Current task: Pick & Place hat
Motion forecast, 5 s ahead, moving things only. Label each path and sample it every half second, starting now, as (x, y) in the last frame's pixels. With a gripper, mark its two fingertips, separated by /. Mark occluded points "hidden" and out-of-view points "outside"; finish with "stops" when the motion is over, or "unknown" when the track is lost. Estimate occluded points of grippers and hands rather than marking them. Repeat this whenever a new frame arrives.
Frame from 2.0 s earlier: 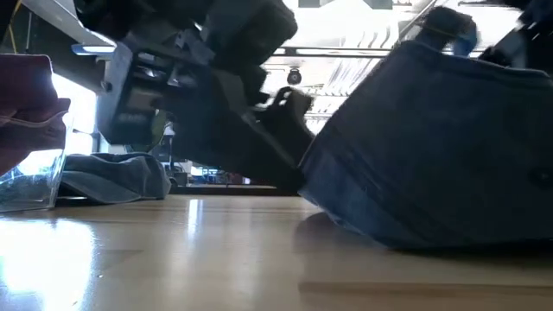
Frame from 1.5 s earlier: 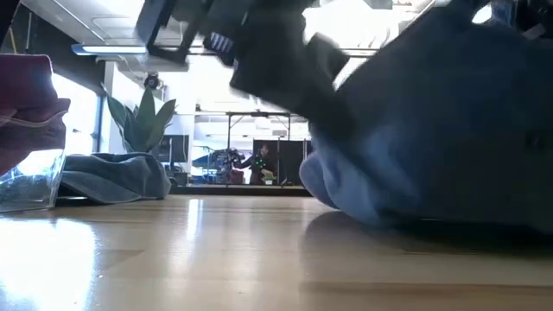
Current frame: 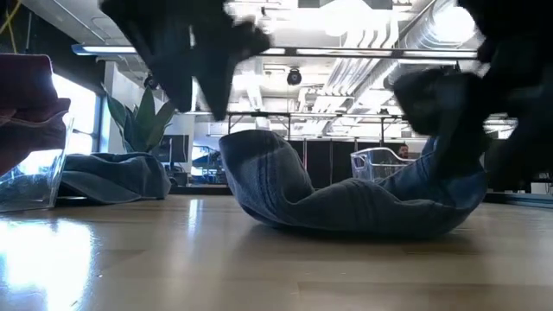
blue denim cap: (354, 192) (365, 203) (378, 181) (386, 198) (382, 199) (381, 196) (384, 196) (391, 194) (398, 195) (408, 195) (393, 195)
robot's left gripper: (222, 124)/(192, 117) (292, 187)/(282, 190) (251, 150)/(235, 144) (361, 187)/(362, 186) (323, 183)/(327, 185) (378, 159)/(386, 157) (356, 185)/(363, 186) (412, 128)/(420, 122) (374, 226)/(381, 223) (365, 148)/(369, 139) (293, 158)/(295, 158)
robot's right gripper: (483, 178)/(437, 173) (457, 234)/(455, 234) (476, 160)/(475, 160) (508, 156)/(473, 160) (511, 200)/(488, 198) (433, 155)/(424, 157) (437, 204)/(437, 204) (439, 165)/(438, 165) (483, 221)/(483, 221) (486, 179)/(486, 179) (408, 224)/(408, 224)

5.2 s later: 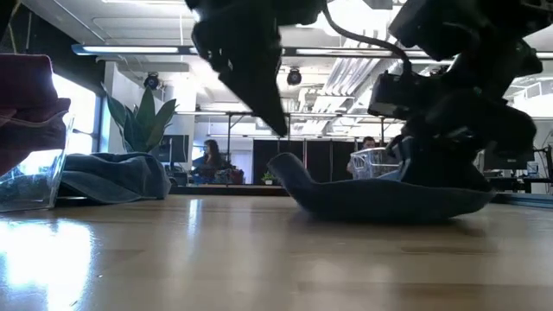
blue denim cap: (385, 195) (408, 195) (413, 192) (410, 196) (415, 198) (406, 188) (407, 186) (400, 171) (386, 127) (392, 84) (411, 116)
robot's left gripper: (283, 135)/(283, 137) (337, 144)/(326, 157) (365, 169)/(353, 198) (360, 155)/(355, 183) (355, 207)/(354, 209) (361, 168)/(361, 169) (360, 169)/(359, 170) (361, 146)/(359, 152) (254, 111)/(250, 129) (264, 157)/(267, 176) (276, 168)/(279, 187)
robot's right gripper: (408, 230)/(408, 230) (411, 180)/(411, 181) (415, 182)/(415, 182) (435, 211)/(435, 211) (443, 209)/(443, 209) (453, 138)/(453, 138) (551, 218)/(491, 198) (456, 217)/(452, 215) (400, 65)/(399, 65) (406, 25)/(406, 25) (394, 70)/(394, 70)

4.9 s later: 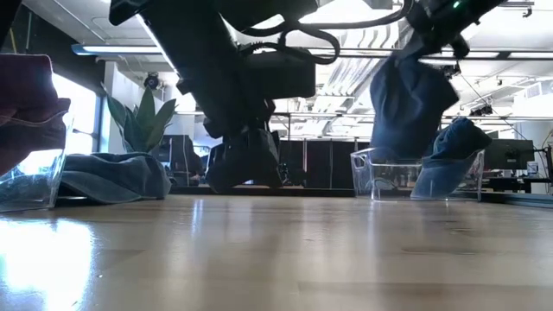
blue denim cap: (410, 108) (415, 147) (421, 152) (428, 157) stops
blue denim cap: (105, 179) (105, 179) (105, 179) (105, 179) (105, 179) (105, 179) (105, 179) (105, 179) (126, 180) (179, 182) (232, 184)
robot's left gripper: (276, 166)/(279, 186) (276, 173)/(278, 192) (278, 173)/(280, 192) (283, 172)/(285, 191) (283, 173)/(285, 192) (283, 173)/(285, 192) (271, 169)/(271, 189) (206, 80)/(202, 85) (127, 108)/(130, 112) (122, 182)/(123, 183) (231, 132)/(231, 132)
robot's right gripper: (398, 59)/(398, 59) (404, 97)/(404, 97) (422, 111)/(425, 110) (394, 99)/(404, 100) (413, 153)/(413, 153) (408, 118)/(408, 118) (393, 131)/(393, 131) (401, 128)/(401, 128) (395, 123)/(395, 124) stops

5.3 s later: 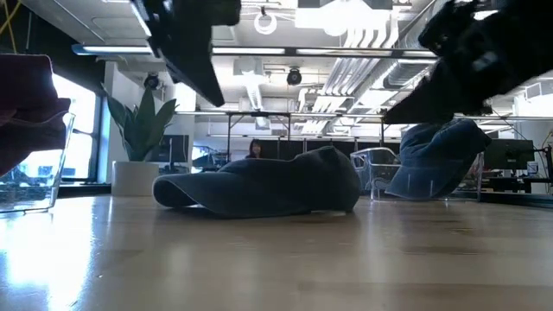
blue denim cap: (264, 185) (264, 185) (261, 187) (295, 176) (329, 165) (347, 166) (341, 184) (339, 170) (342, 173) (367, 164) (321, 185)
robot's left gripper: (224, 105)/(224, 105) (247, 154)/(247, 154) (234, 128)/(234, 128) (209, 44)/(209, 44) (212, 24)/(212, 24) (220, 16)/(220, 16) (246, 47)/(246, 47) (271, 56)/(271, 56) (347, 90)/(347, 90) (306, 160)/(306, 160) (280, 178)/(280, 178)
robot's right gripper: (386, 119)/(384, 121) (320, 130)/(329, 144) (304, 176)/(305, 177) (297, 71)/(296, 71) (400, 133)/(385, 135) outside/(369, 44) (305, 179)/(306, 176) (329, 101)/(328, 104) (421, 123)/(402, 130) (437, 86)/(430, 90) (380, 160)/(380, 161)

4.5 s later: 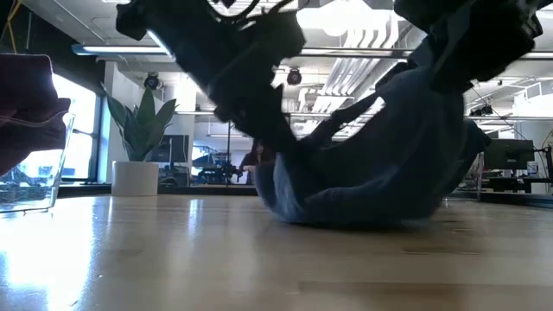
blue denim cap: (367, 164) (321, 185) (327, 188) (346, 186) (365, 187) (384, 190) (395, 192) (394, 191) (388, 187) (373, 184) (350, 182)
robot's left gripper: (306, 160)/(306, 160) (280, 178)/(280, 178) (240, 137)/(240, 137) (253, 181)/(253, 181) (294, 184)/(294, 184) (298, 182)/(298, 182) (298, 183)/(298, 183) (303, 179)/(303, 179) (303, 179)/(303, 179) (315, 187)/(315, 187) (314, 187)/(314, 187)
robot's right gripper: (437, 86)/(430, 90) (380, 160)/(380, 161) (378, 181)/(378, 181) (386, 175)/(386, 176) (377, 166)/(377, 167) (420, 184)/(417, 186) (361, 146)/(353, 149) (352, 188)/(346, 187) (340, 198)/(338, 198) (330, 175)/(329, 174) (323, 186)/(320, 182)

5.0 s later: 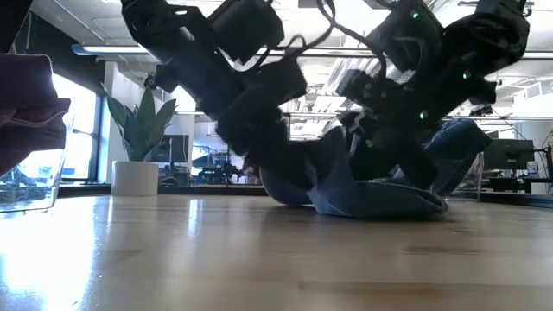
blue denim cap: (350, 182) (347, 182) (370, 186) (367, 172) (365, 159) (363, 145) (366, 160) (376, 163) (389, 162) (402, 161) (385, 170)
robot's left gripper: (314, 187)/(314, 187) (257, 163)/(257, 163) (282, 166)/(282, 166) (267, 77)/(267, 77) outside (347, 106)/(337, 128) (333, 124)/(332, 126) (317, 132)/(317, 133) (290, 148)/(290, 149) (283, 109)/(282, 109) (315, 149)/(315, 149)
robot's right gripper: (323, 186)/(320, 182) (412, 156)/(379, 149) (420, 231)/(391, 212) (390, 128)/(389, 129) (371, 100)/(370, 101) (370, 100)/(368, 102) (388, 76)/(366, 86) (425, 175)/(403, 158) (442, 205)/(439, 204) (466, 112)/(453, 116) (457, 80)/(435, 81)

